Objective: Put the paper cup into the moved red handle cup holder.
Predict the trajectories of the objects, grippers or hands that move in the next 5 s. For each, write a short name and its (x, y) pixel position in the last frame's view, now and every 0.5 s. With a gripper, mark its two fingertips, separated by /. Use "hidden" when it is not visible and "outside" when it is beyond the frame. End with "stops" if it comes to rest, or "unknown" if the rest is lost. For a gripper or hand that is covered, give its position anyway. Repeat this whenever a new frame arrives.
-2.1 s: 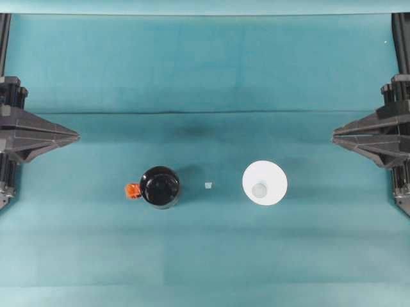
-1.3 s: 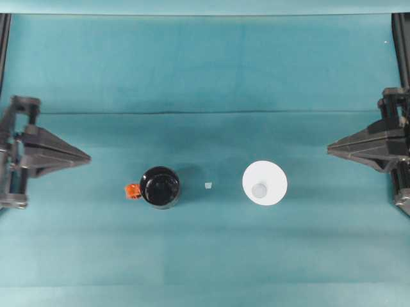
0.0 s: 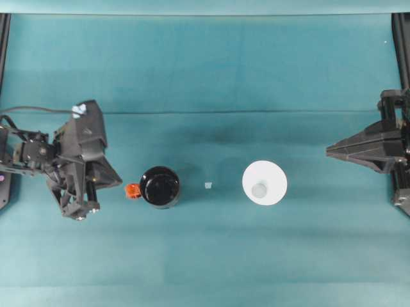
black cup holder with red handle: (158, 187) (158, 187) (158, 187) (158, 187) (158, 187) (158, 187) (158, 187) (158, 187) (159, 186) (160, 185) (165, 181)
robot's left gripper: (126, 181)/(126, 182) (126, 179)/(128, 193) (128, 170)/(136, 208) (134, 175)/(142, 212) (139, 176)/(145, 214) (139, 176)/(145, 213) (139, 176)/(145, 213) (139, 176)/(145, 214) (141, 188)/(143, 201) (141, 188)/(142, 200) (148, 187)/(149, 199)

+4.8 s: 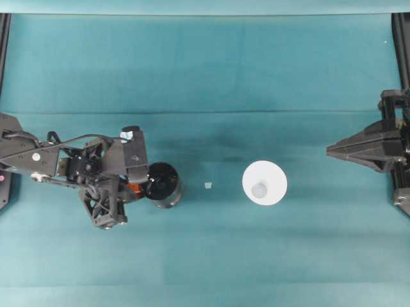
black cup holder with red handle: (161, 185) (171, 176) (181, 166) (189, 159) (200, 161) (203, 172) (203, 177) (208, 178) stops
robot's left gripper: (142, 188)/(143, 200) (152, 178)/(153, 191) (157, 164)/(157, 178) (164, 154)/(163, 169) (180, 158)/(180, 172) (184, 170)/(184, 183) (188, 176)/(188, 188) (192, 175)/(192, 188) (191, 176)/(191, 189) (191, 164)/(191, 201) (190, 163)/(189, 200)

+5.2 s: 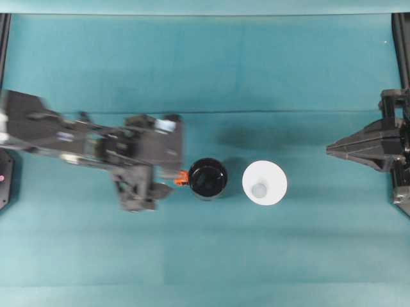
white paper cup: (265, 183) (265, 183) (265, 183) (265, 183) (265, 183) (265, 183) (261, 183) (260, 180) (256, 172) (222, 160) (206, 164)
robot's left gripper: (181, 158)/(181, 197) (147, 153)/(144, 195) (143, 152)/(140, 194) (137, 153)/(134, 195) stops
robot's right gripper: (329, 149)/(329, 149) (328, 152)/(328, 152) (298, 155)/(300, 140) (267, 181)/(278, 142) (264, 185)/(276, 149) (262, 185)/(273, 154) (258, 168)/(258, 168) (259, 171)/(259, 170) (259, 155)/(259, 154) (217, 141)/(217, 141) (203, 146)/(203, 146)

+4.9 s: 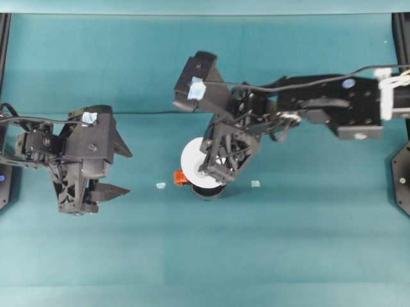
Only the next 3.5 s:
white paper cup: (206, 162) (209, 169) (210, 172) (209, 174) (208, 175) stops
robot's right gripper: (204, 145)/(204, 145) (208, 153)/(208, 153) (209, 158)/(209, 158) (208, 158)/(208, 158) (207, 163)/(209, 157) (200, 180)/(213, 150) (199, 175)/(211, 144) (204, 165)/(216, 132)

